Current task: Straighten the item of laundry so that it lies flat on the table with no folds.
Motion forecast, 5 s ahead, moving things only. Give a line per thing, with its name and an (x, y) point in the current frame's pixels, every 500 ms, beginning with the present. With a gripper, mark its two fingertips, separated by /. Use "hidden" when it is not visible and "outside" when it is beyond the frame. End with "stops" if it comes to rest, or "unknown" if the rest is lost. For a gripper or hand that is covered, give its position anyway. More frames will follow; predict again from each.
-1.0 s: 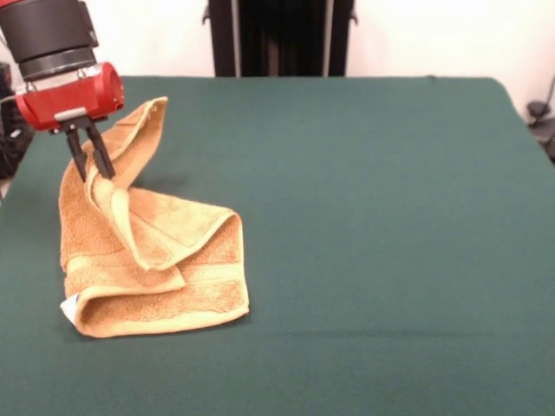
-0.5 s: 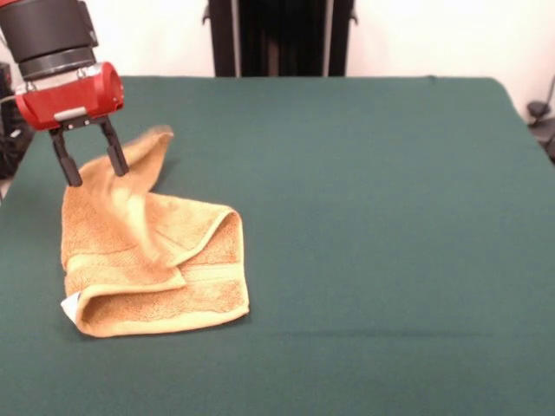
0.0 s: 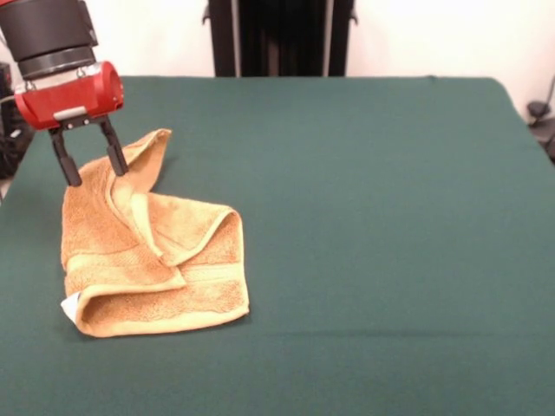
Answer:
gripper: (121, 172)/(87, 181) (117, 174)/(81, 182) (194, 200)/(146, 211) (358, 258)/(299, 272) (274, 327)/(215, 338) (124, 324)/(70, 330) (169, 330)/(116, 337) (252, 326)/(201, 335) (273, 279)/(227, 289) (241, 265)/(196, 274) (246, 279)/(202, 288)

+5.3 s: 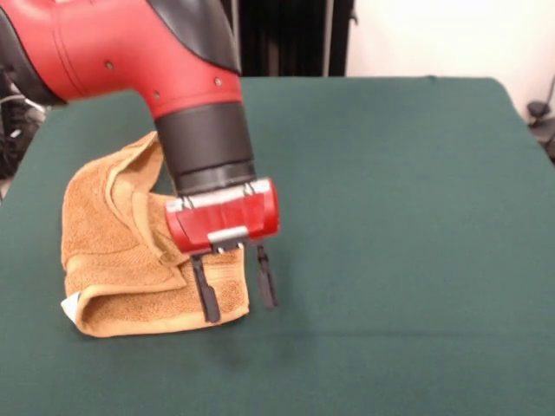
gripper: (269, 310)/(227, 320) (290, 340)/(249, 351) (256, 328)/(214, 338) (188, 234)/(137, 244) (174, 216)/(122, 224) (215, 230)/(169, 236) (223, 237)/(180, 243) (183, 265)/(141, 271) (216, 320)/(171, 327) (303, 371)/(253, 381) (263, 352)/(211, 359)

